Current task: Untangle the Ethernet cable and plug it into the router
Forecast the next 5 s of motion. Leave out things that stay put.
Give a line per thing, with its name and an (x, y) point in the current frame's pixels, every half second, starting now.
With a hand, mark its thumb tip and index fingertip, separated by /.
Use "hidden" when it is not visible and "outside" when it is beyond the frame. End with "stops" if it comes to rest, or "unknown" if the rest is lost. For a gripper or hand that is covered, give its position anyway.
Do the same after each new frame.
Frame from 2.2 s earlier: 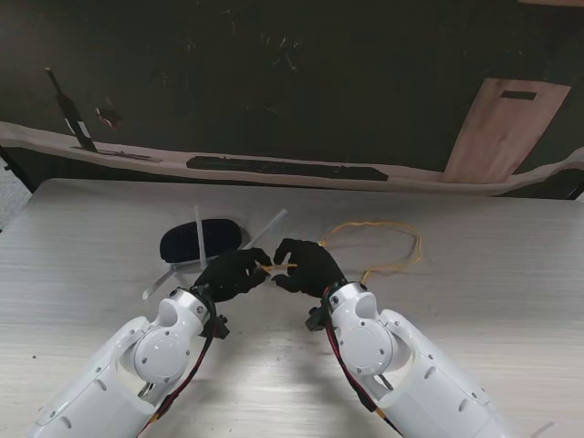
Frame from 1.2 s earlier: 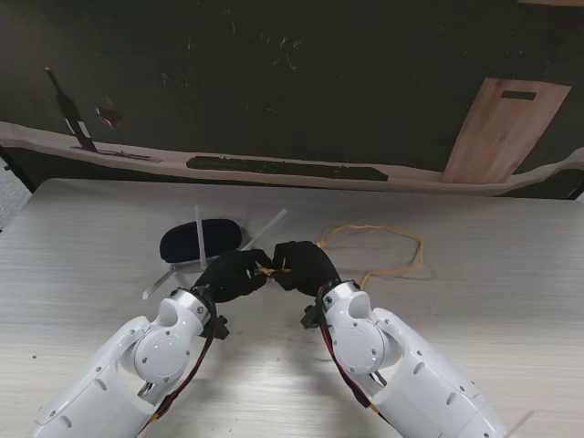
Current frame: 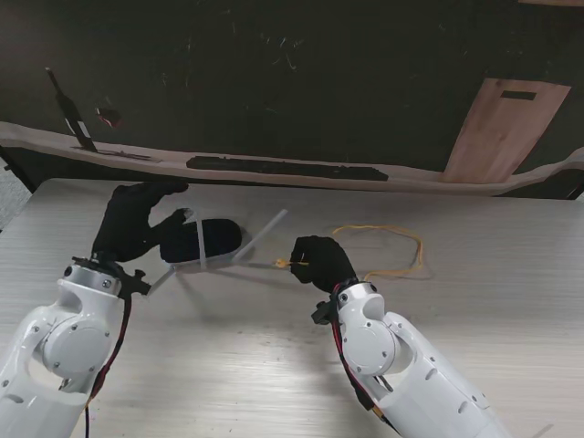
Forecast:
dark router with white antennas: (203, 245) (203, 245) (203, 245) (203, 245) (204, 249) (205, 262) (199, 273) stops
left hand: (189, 214)/(187, 186) (162, 198)/(157, 177) (171, 221)/(167, 199) (181, 238)/(183, 210) (189, 240)/(191, 215) (192, 252)/(193, 233) (190, 268)/(184, 242) (193, 273)/(184, 239) (199, 276)/(194, 245) (202, 280)/(194, 245) (201, 285)/(193, 247)

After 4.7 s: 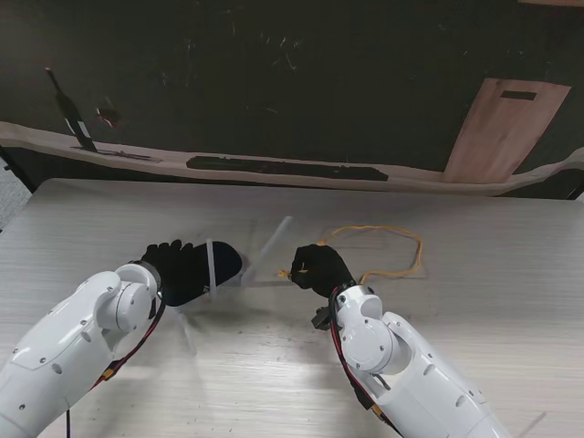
dark router with white antennas: (202, 273) (201, 273) (201, 272) (205, 267) (208, 266) (210, 267) (208, 267) (210, 266) (218, 268) (228, 272) (236, 275)
left hand: (201, 281)/(191, 245) (202, 288)/(195, 248) (201, 295)/(198, 248) (206, 290)/(203, 244) (213, 291)/(207, 244) (218, 293)/(209, 244) (215, 293)/(205, 244) (214, 290)/(208, 246) (224, 289)/(214, 247) (236, 293)/(222, 251) (244, 295)/(229, 254)

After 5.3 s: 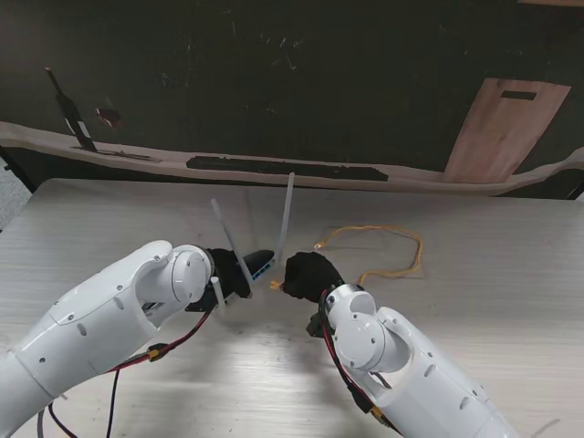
right hand: (283, 288)/(287, 280) (279, 284)/(285, 276) (277, 280)/(284, 272) (277, 276)/(284, 269) (276, 274)/(283, 267) (276, 273)/(282, 266) (275, 272)/(281, 265) (274, 270)/(280, 263) (271, 272)/(278, 264) (272, 275)/(279, 267) (276, 278)/(282, 269)

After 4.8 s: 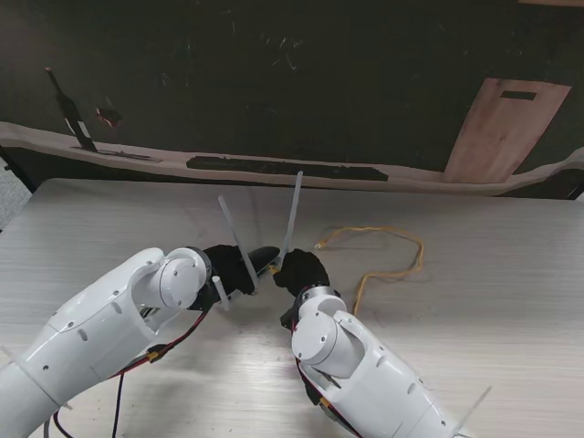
right hand: (275, 277)/(281, 269) (277, 278)/(283, 269) (274, 277)/(280, 267) (276, 276)/(281, 266) (271, 277)/(277, 266) (269, 275)/(276, 264) (267, 274)/(275, 263) (265, 274)/(275, 262) (265, 273)/(280, 261) (266, 271)/(282, 260) (269, 266)/(283, 257)

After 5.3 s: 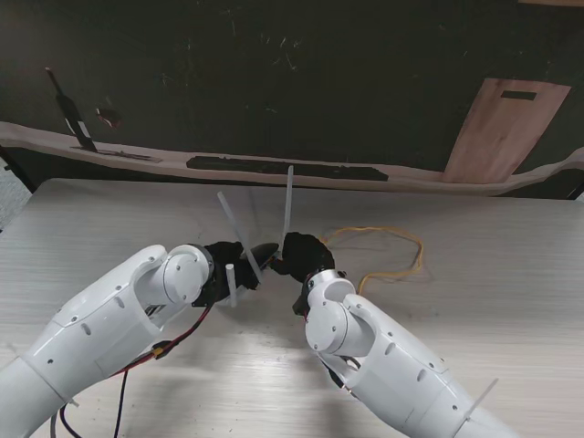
right hand: (271, 264)/(283, 255) (274, 265)/(284, 256) (276, 269)/(283, 258) (277, 271)/(280, 258) (276, 271)/(278, 258) (274, 270)/(277, 258) (272, 270)/(276, 257) (270, 269)/(275, 256) (268, 267)/(273, 255) (266, 267)/(271, 255) (262, 267)/(269, 255)

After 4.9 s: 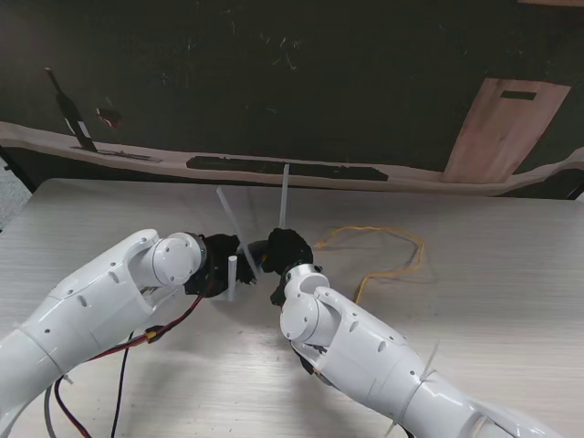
dark router with white antennas: (242, 260) (242, 262) (243, 265) (240, 264) (223, 255) (221, 255) stops
left hand: (249, 281)/(237, 239) (248, 283)/(236, 240) (251, 284)/(239, 241) (250, 283)/(238, 239) (235, 274)/(225, 232) (231, 268)/(219, 229) (227, 261)/(212, 226) (222, 254)/(207, 222) (211, 243)/(209, 213) (225, 241)/(222, 221) (217, 250)/(214, 232)
right hand: (263, 266)/(269, 255) (261, 271)/(267, 258) (265, 271)/(273, 257) (280, 255)/(297, 231) (303, 247)/(323, 223) (308, 246)/(327, 222) (313, 245)/(332, 221) (317, 245)/(335, 220) (322, 245)/(331, 217) (328, 261)/(327, 241) (331, 266)/(328, 255)

